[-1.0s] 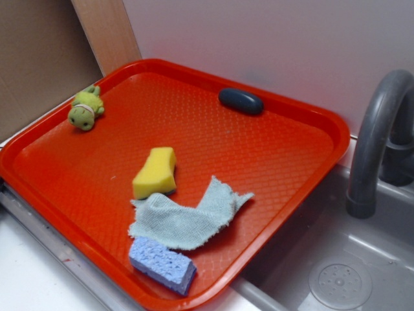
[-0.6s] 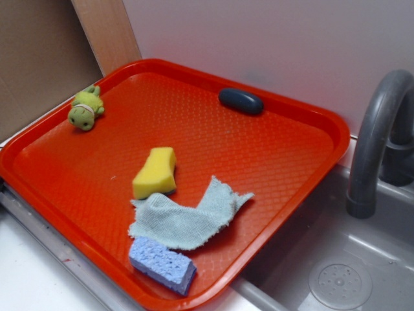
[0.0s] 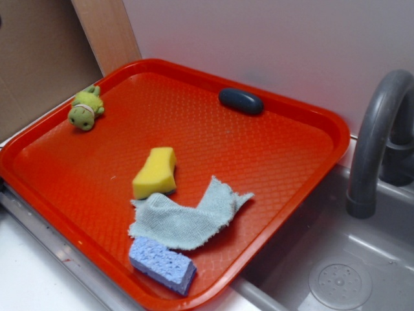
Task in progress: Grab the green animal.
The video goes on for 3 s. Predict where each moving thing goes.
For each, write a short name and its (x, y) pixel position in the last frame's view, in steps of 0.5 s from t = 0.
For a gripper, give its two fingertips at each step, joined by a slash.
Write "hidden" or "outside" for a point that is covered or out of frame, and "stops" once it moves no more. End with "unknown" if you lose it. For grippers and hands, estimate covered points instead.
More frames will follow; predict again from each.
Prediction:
green plush turtle: (86, 108) (86, 108) (86, 108) (86, 107) (80, 102) (53, 63) (36, 38)
robot's right gripper: outside (15, 68)/(55, 58) (64, 98)/(101, 92) (82, 117)/(117, 112) (78, 112)/(104, 110) (56, 79)/(82, 80) (22, 40)/(42, 40)

